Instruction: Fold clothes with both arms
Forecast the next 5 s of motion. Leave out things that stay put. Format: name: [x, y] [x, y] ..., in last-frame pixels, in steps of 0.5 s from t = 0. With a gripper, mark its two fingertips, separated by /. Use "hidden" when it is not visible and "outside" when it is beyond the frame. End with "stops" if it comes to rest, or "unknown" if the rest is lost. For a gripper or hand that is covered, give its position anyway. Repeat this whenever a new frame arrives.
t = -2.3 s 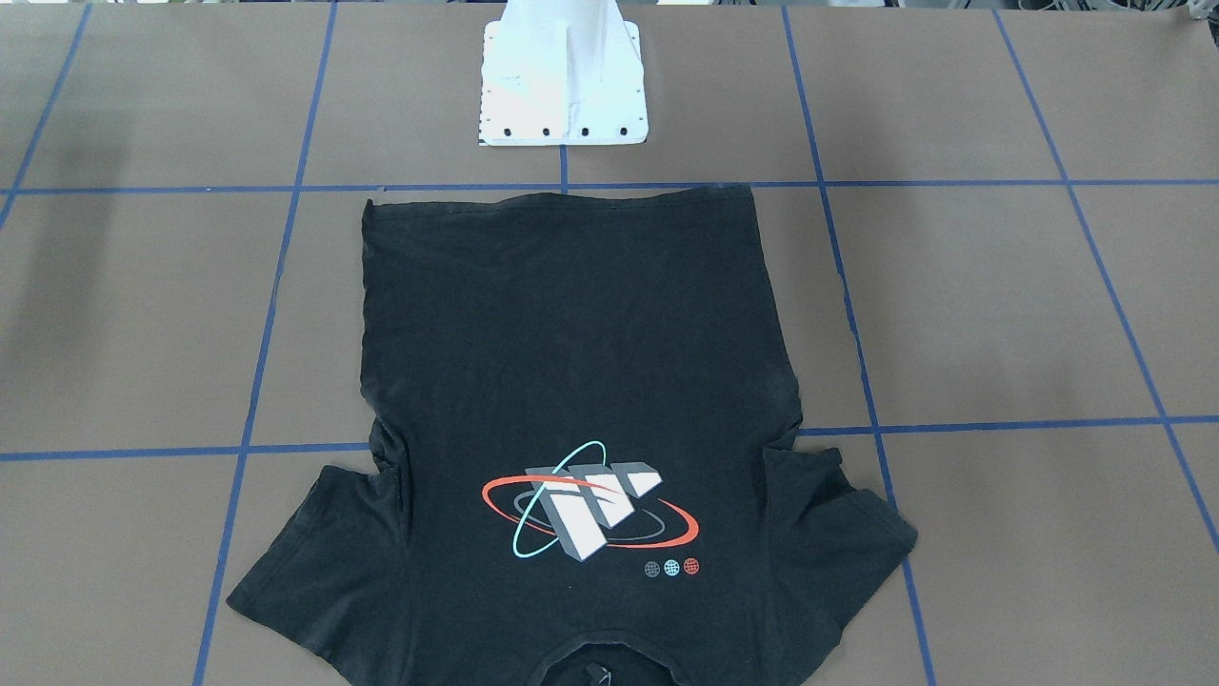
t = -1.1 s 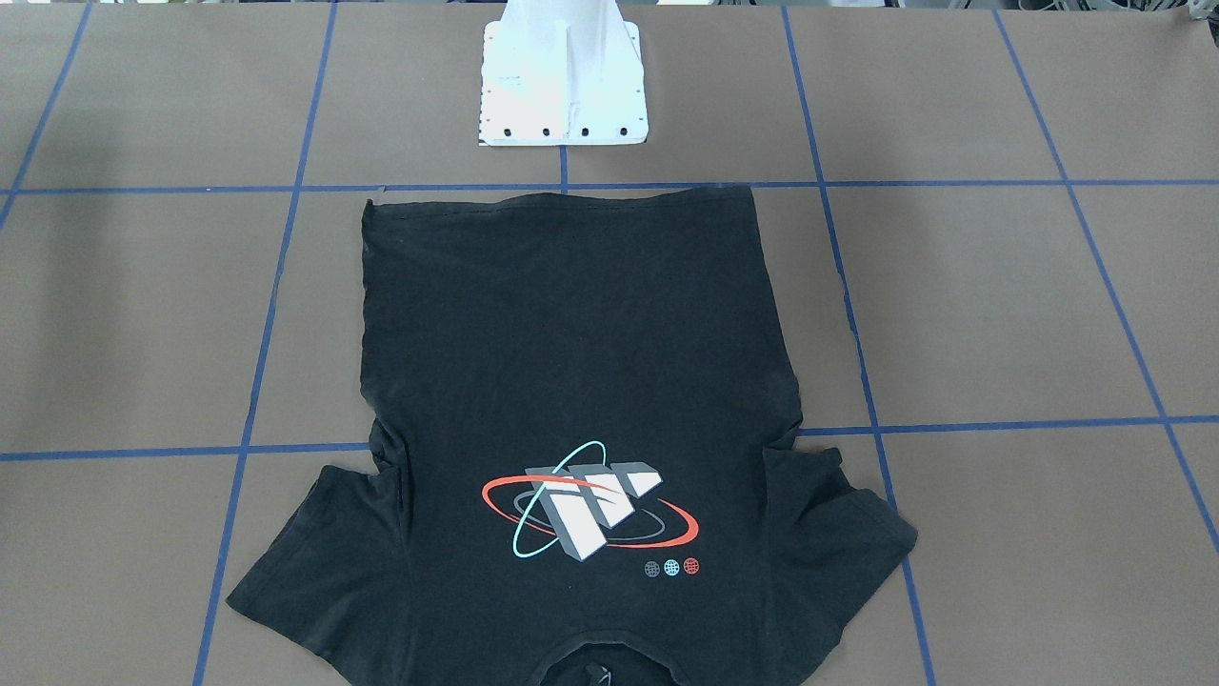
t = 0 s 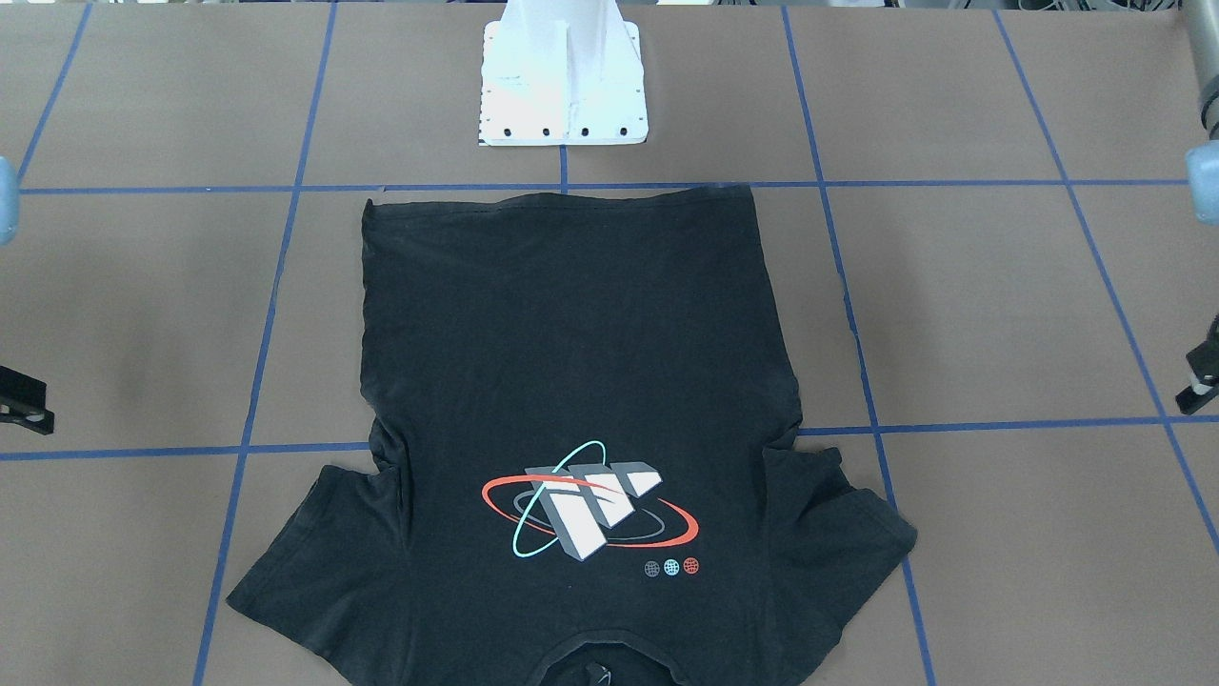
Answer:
robot's left gripper: outside/[1186, 408] [1118, 439]/[1040, 408] [1095, 436]/[1020, 404] stops
robot's right gripper: [45, 425]/outside [186, 509]/[107, 528] [248, 567]/[170, 585] [262, 586]/[192, 601] [264, 587]/[220, 596] [253, 593]/[232, 598] [240, 607]/[240, 607] [296, 598]/[295, 598] [429, 559]/[429, 559] [496, 549]/[496, 549] [513, 556]/[513, 556]

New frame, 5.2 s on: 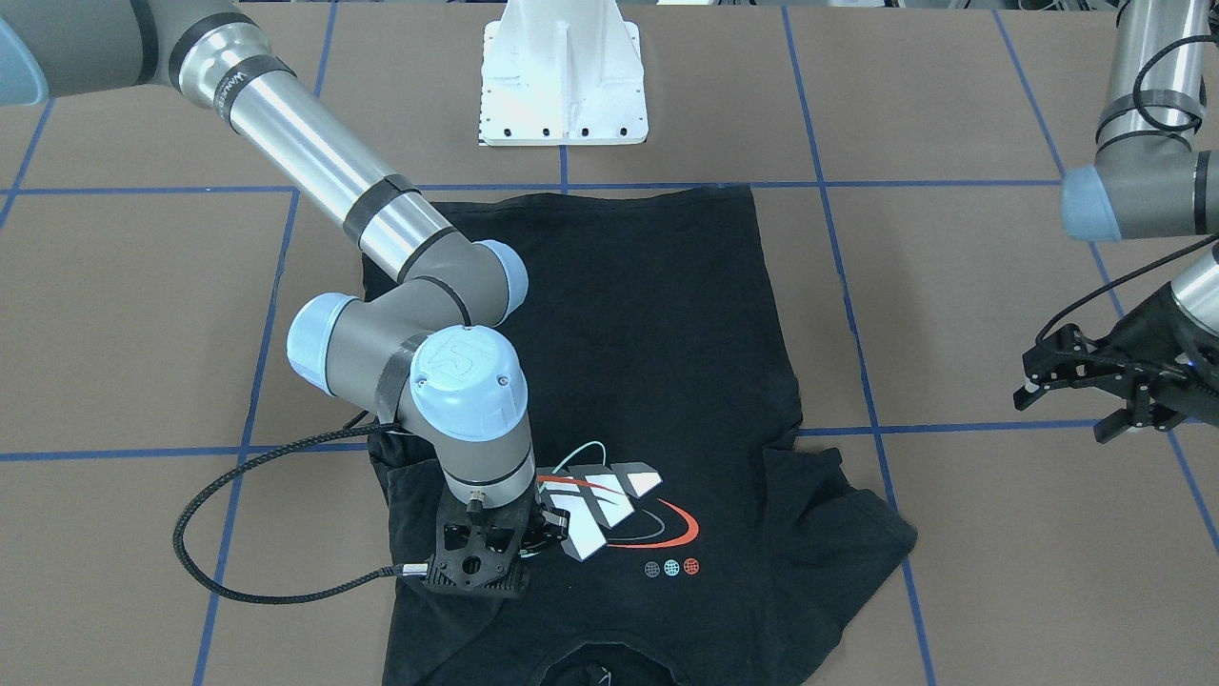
robot's left gripper: [1094, 436]/[1019, 405] [1089, 438]/[1014, 408] [1033, 472]/[961, 454] [970, 492]/[904, 490] [951, 518]/[894, 522] [933, 529]/[892, 534] [918, 532]/[882, 536] [919, 539]/[890, 543] [921, 539]/[892, 543] [921, 540]/[894, 543] [909, 540]/[902, 541]
robot's right gripper: [514, 557]/[513, 557] [523, 557]/[502, 556] [519, 557]/[437, 555] [422, 528]/[333, 538] [255, 506]/[163, 527] [230, 503]/[138, 525] stops

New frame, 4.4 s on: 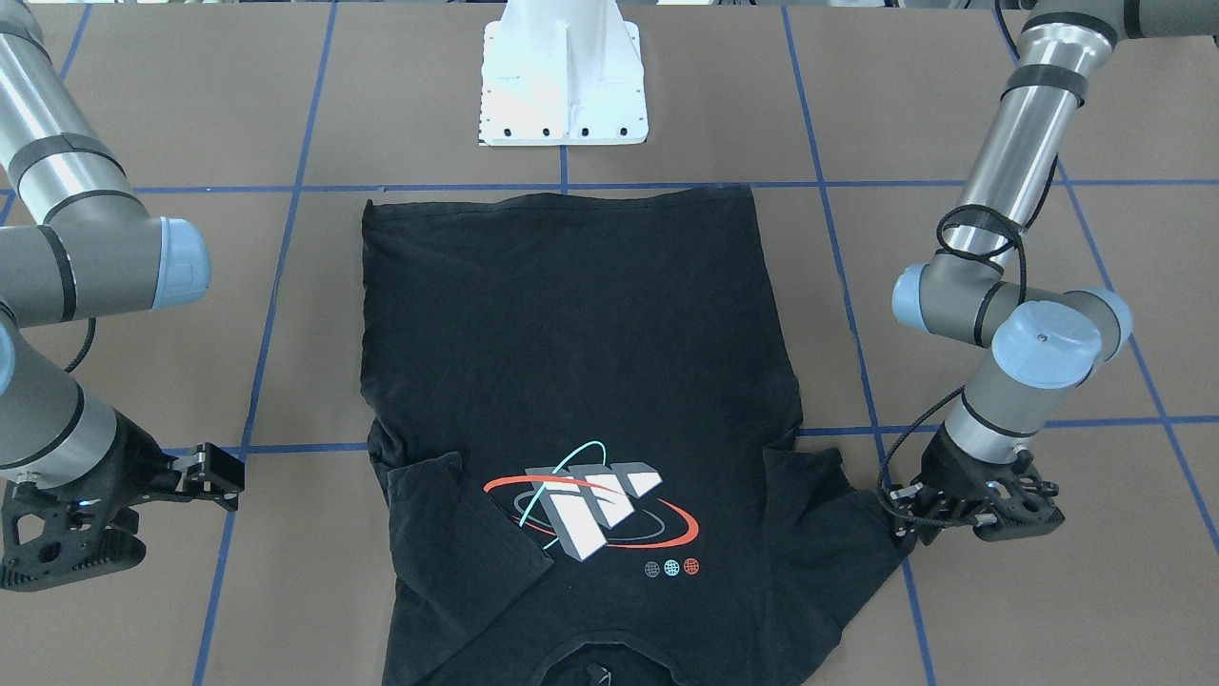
robot's left gripper: [922, 540]/[893, 543] [913, 540]/[899, 542] [906, 541]/[905, 541] [886, 548]/[886, 548] [782, 557]/[782, 557] [685, 543]/[684, 544] [674, 548]/[671, 550] [721, 494]/[658, 497] [772, 379]/[708, 365] [781, 305]/[724, 289] [784, 238]/[731, 224]
robot's right gripper: [232, 503]/[140, 525] [232, 503]/[140, 525] [233, 503]/[140, 525] [234, 503]/[142, 525] [235, 503]/[142, 524] [233, 502]/[140, 524] [235, 502]/[142, 523] [267, 484]/[178, 499] [329, 369]/[252, 378] [343, 253]/[274, 260] [346, 184]/[279, 188]

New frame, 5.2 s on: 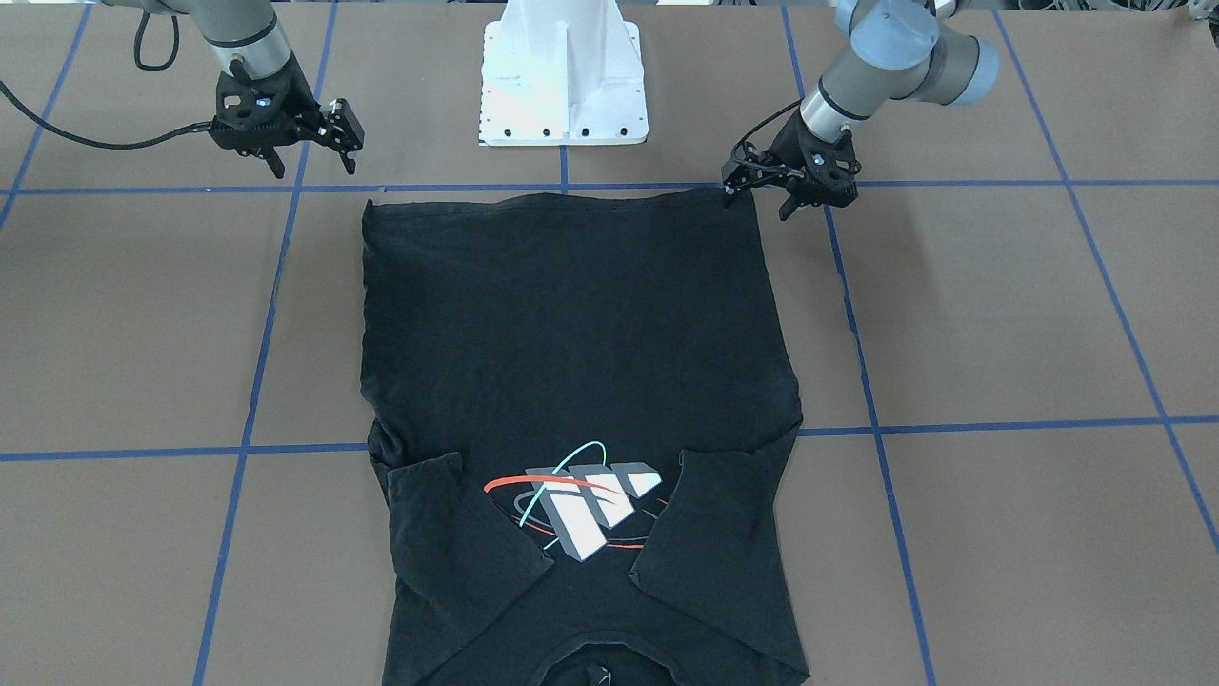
robot's left gripper: [777, 219]/[725, 206] [764, 203]/[717, 192] [754, 203]/[722, 196] [752, 203]/[725, 198] [737, 198]/[735, 197] [736, 195]/[735, 195] [733, 191]/[732, 191] stops
robot's right gripper: [350, 172]/[285, 177] [342, 165]/[279, 171] [343, 165]/[279, 171] [343, 165]/[279, 171] [343, 165]/[279, 171] [343, 165]/[280, 172] [344, 170]/[281, 175] [363, 177]/[302, 183] [400, 199]/[347, 205] [391, 208]/[352, 212] [378, 212]/[365, 213]

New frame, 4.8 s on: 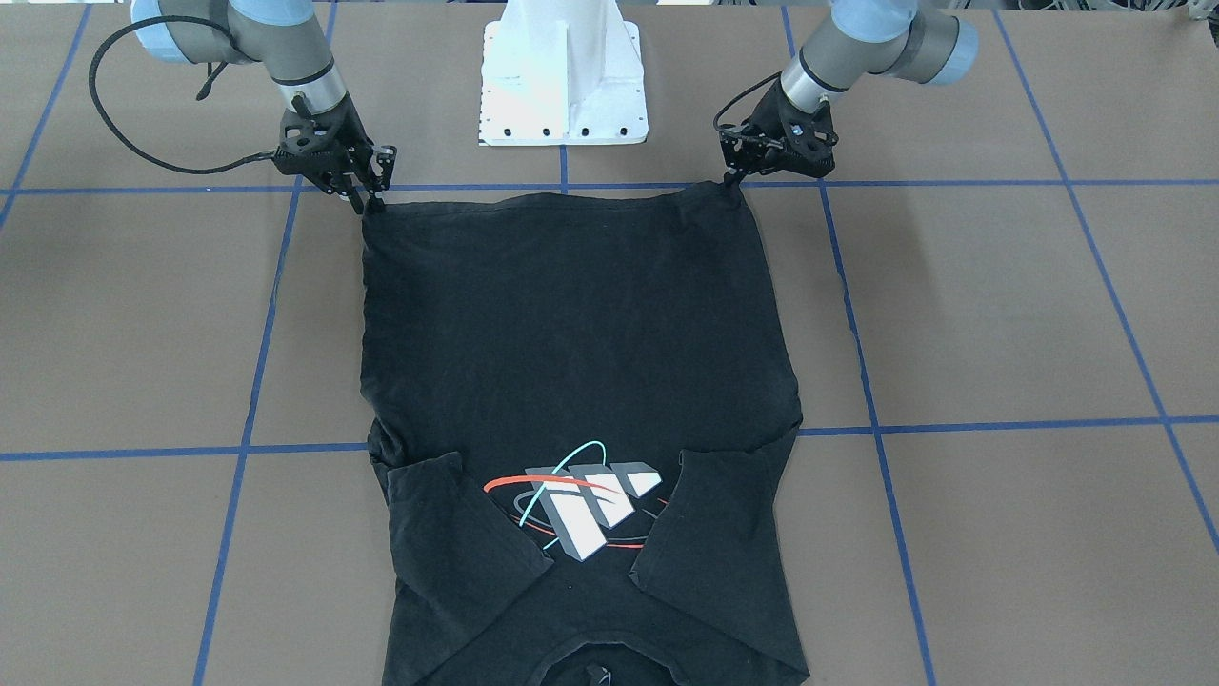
black printed T-shirt: [581, 448] [577, 413] [572, 379] [568, 344] [568, 356] [568, 369] [568, 385] [568, 402] [568, 417] [568, 426] [569, 430]
robot's left gripper: [727, 186]/[727, 186] [727, 186]/[727, 185] [719, 147]/[718, 147] [714, 56]/[714, 56] [730, 78]/[729, 77] [749, 196]/[748, 196] [772, 261]/[771, 261] [778, 319]/[777, 319] [782, 374]/[781, 374] [798, 434]/[797, 434] [806, 489]/[805, 489]
robot's right gripper: [382, 212]/[360, 213] [374, 209]/[372, 210] [381, 155]/[380, 155] [386, 67]/[384, 67] [384, 44]/[382, 44] [380, 135]/[378, 136] [359, 184]/[357, 184] [339, 250]/[337, 249] [344, 363]/[342, 362] [336, 437]/[334, 436] [318, 490]/[316, 489]

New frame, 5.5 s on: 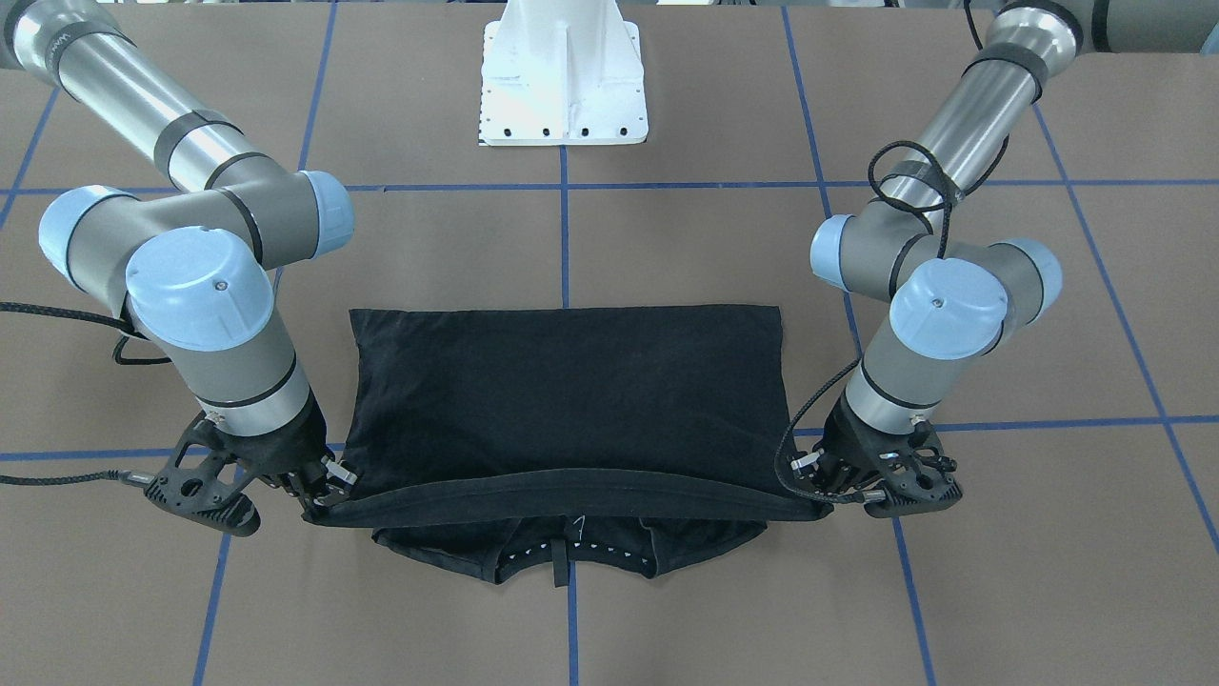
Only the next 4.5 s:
robot's left gripper: [817, 503]/[817, 504] [810, 500]/[809, 500] [811, 494]/[807, 494] [864, 434]/[811, 419] [869, 390]/[807, 371] [810, 342]/[756, 325] [781, 327]/[737, 314] [766, 323]/[739, 315] [751, 315]/[750, 314] [780, 325]/[778, 325]
robot's right gripper: [320, 508]/[318, 507] [328, 501]/[326, 501] [337, 506]/[306, 499] [333, 482]/[252, 474] [328, 460]/[248, 455] [331, 450]/[251, 446] [331, 450]/[251, 446] [331, 449]/[251, 446] [334, 448]/[254, 445] [352, 437]/[272, 435]

